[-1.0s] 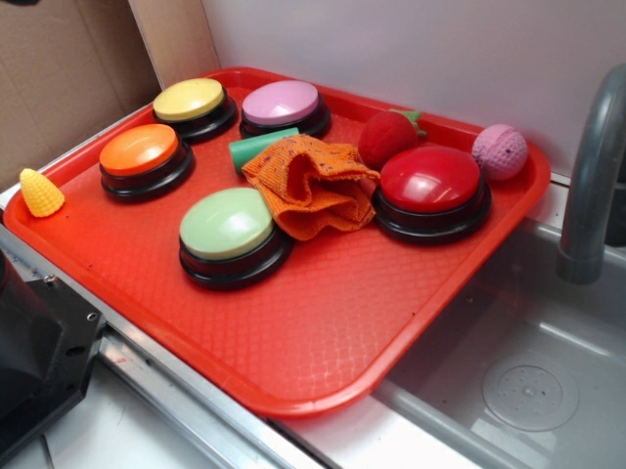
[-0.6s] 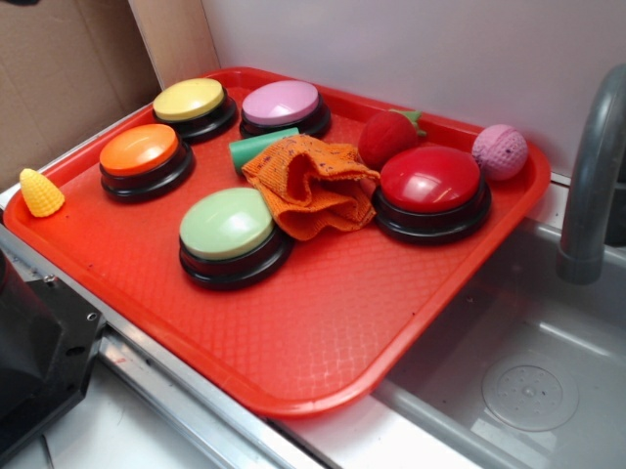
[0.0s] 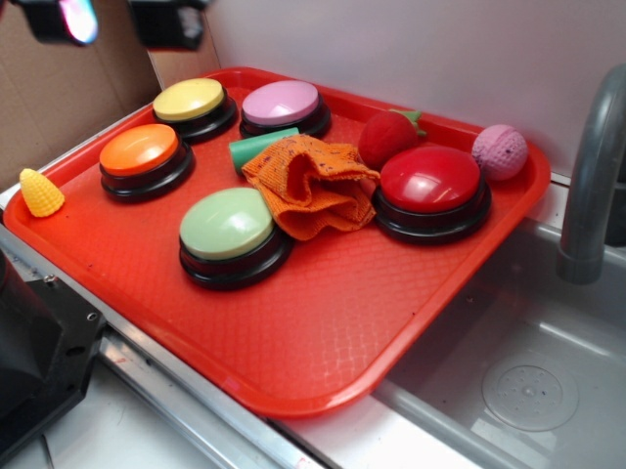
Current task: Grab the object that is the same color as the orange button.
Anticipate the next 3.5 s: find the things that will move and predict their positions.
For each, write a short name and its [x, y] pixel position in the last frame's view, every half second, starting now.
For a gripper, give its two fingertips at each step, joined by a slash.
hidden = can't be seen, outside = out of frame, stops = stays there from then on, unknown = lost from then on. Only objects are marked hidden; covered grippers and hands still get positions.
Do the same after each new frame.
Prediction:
orange cloth: [311, 186] [311, 186] [311, 186] [315, 188] [315, 191] [305, 192] [217, 162] [132, 132]
robot's right gripper: [93, 56]/[178, 59] [190, 105]/[271, 90] [239, 153]/[314, 136] [265, 182]/[333, 162] [281, 183]/[317, 172] [277, 183]/[300, 179] [225, 113]/[247, 115] [140, 92]/[157, 99]

